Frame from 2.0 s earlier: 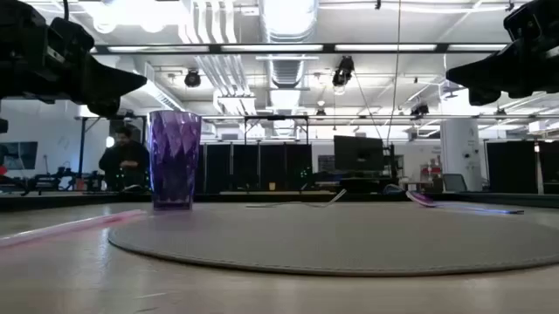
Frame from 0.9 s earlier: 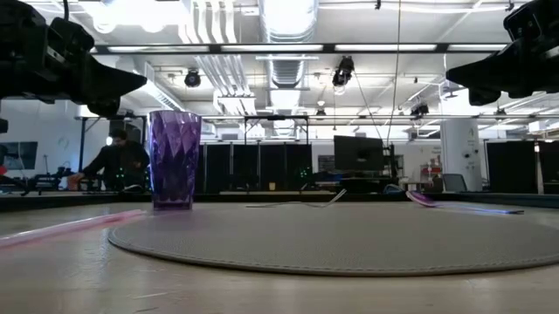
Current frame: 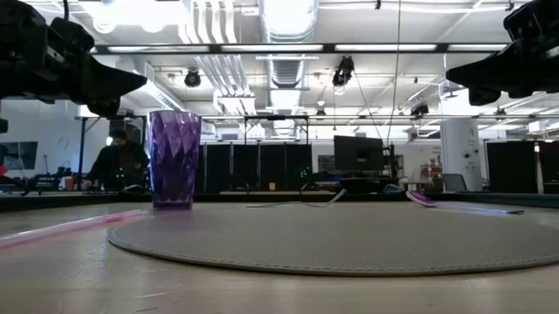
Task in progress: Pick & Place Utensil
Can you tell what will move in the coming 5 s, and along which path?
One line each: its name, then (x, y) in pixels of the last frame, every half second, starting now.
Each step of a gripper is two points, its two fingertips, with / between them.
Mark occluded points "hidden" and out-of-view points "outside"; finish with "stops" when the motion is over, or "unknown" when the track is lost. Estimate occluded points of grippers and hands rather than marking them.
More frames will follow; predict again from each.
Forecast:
robot's right gripper: (446, 77)/(446, 77) (446, 77)/(446, 77) (446, 77)/(446, 77) (447, 77)/(446, 77) (446, 77)/(446, 77) (447, 77)/(446, 77) (446, 76)/(446, 76) (446, 76)/(446, 76) (446, 66)/(445, 67) (447, 41)/(439, 53) outside/(448, 3)

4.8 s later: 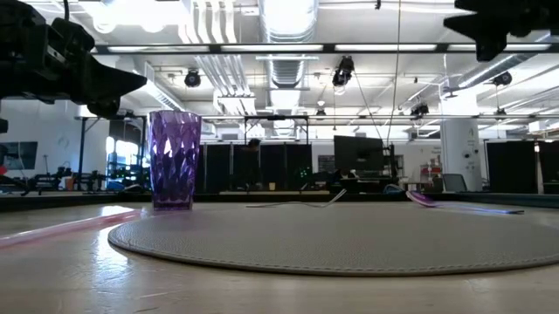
light blue bowl: hidden hidden hidden hidden hidden hidden hidden hidden hidden (552, 75) (433, 25)
robot's right gripper: (453, 8)/(443, 24) outside outside/(469, 16) (517, 49)/(491, 64) (552, 80)/(516, 95) outside/(539, 134) outside/(542, 164) outside outside (543, 115)/(543, 115) (427, 59)/(427, 60)

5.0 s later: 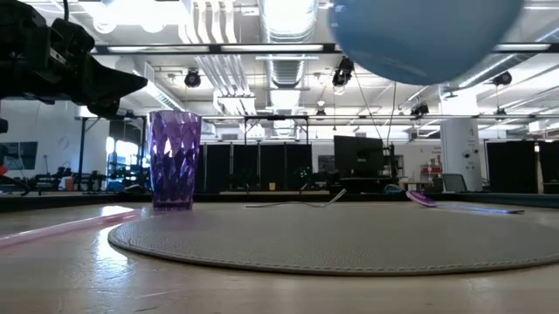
light blue bowl: (425, 21) (348, 33) (338, 80) (331, 136) (325, 168) (322, 179) stops
robot's left gripper: (142, 89)/(142, 89) (143, 90)/(143, 90) (143, 90)/(143, 90) (143, 89)/(143, 89) (143, 90)/(143, 90) (142, 91)/(142, 91) (142, 91)/(142, 91) (142, 91)/(142, 91) (142, 91)/(142, 91) (141, 85)/(141, 85) (146, 71)/(140, 60)
robot's right gripper: (421, 58)/(421, 58) (387, 60)/(387, 60) (385, 102)/(386, 102) (378, 142)/(378, 142) (371, 170)/(372, 170) (370, 171)/(370, 171) (370, 171)/(370, 171) (367, 168)/(374, 171) (356, 115)/(368, 124) (355, 73)/(360, 82) (364, 40)/(366, 47)

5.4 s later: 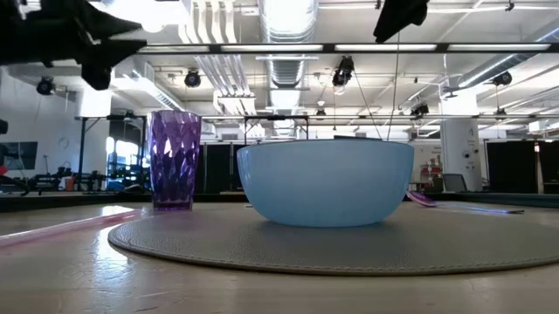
purple faceted cup: (174, 160) (174, 160) (174, 160) (174, 160) (174, 160) (175, 160) (177, 159) (180, 149) (184, 130) (184, 130) (182, 135)
robot's left gripper: (150, 53)/(148, 39) (153, 66)/(160, 58) (153, 87)/(165, 82) (158, 110)/(170, 106) (160, 123)/(172, 119) (162, 133)/(172, 130) (168, 130)/(168, 129) (169, 129)/(169, 129) (174, 110)/(174, 110) (178, 100)/(178, 100) (175, 99)/(176, 99)
robot's right gripper: (377, 38)/(379, 43) (383, 55)/(385, 59) (377, 52)/(378, 56) (377, 52)/(379, 56) (377, 52)/(379, 56) (377, 52)/(379, 56) (377, 52)/(379, 56) (377, 52)/(379, 56) (377, 52)/(379, 56) (377, 52)/(379, 56) (381, 61)/(383, 65)

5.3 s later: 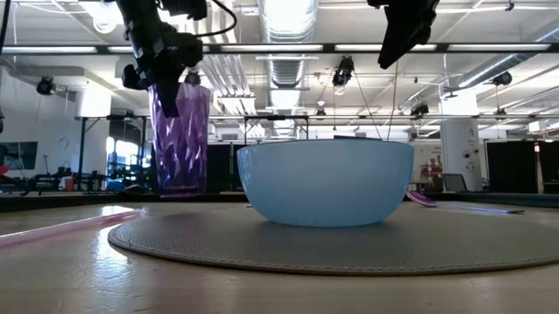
purple faceted cup: (181, 139) (182, 151) (183, 154) stops
robot's left gripper: (175, 113)/(175, 112) (179, 123)/(179, 123) (179, 124)/(179, 124) (176, 129)/(176, 128) (176, 128)/(177, 128) (174, 129)/(179, 127) (182, 105)/(188, 100) (189, 65)/(193, 58) (192, 41)/(194, 29) (179, 50)/(175, 35) (164, 23)/(151, 2)
robot's right gripper: (382, 64)/(384, 68) (382, 64)/(384, 67) (382, 64)/(384, 67) (382, 64)/(384, 67) (382, 64)/(384, 67) (382, 64)/(384, 67) (383, 62)/(386, 66) (402, 58)/(404, 62) (423, 83)/(427, 86) (444, 112)/(449, 113) (429, 130)/(442, 130)

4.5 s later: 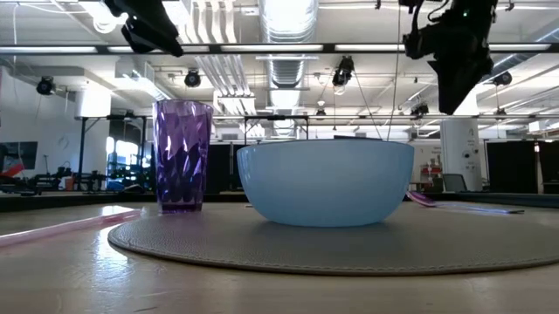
robot's left gripper: (179, 50)/(175, 35) (164, 23)/(151, 2) (167, 25)/(153, 5) (168, 25)/(155, 7) (168, 27)/(157, 7) (168, 27)/(158, 7) (168, 27)/(158, 7) (170, 29)/(161, 9) stops
robot's right gripper: (444, 112)/(449, 113) (429, 130)/(442, 130) (404, 140)/(416, 144) (408, 155)/(414, 159) (416, 179)/(420, 181) (420, 190)/(421, 192) (418, 194)/(417, 198) (417, 194)/(417, 197) (413, 194)/(413, 197) (419, 200)/(419, 203) (419, 201)/(419, 202)

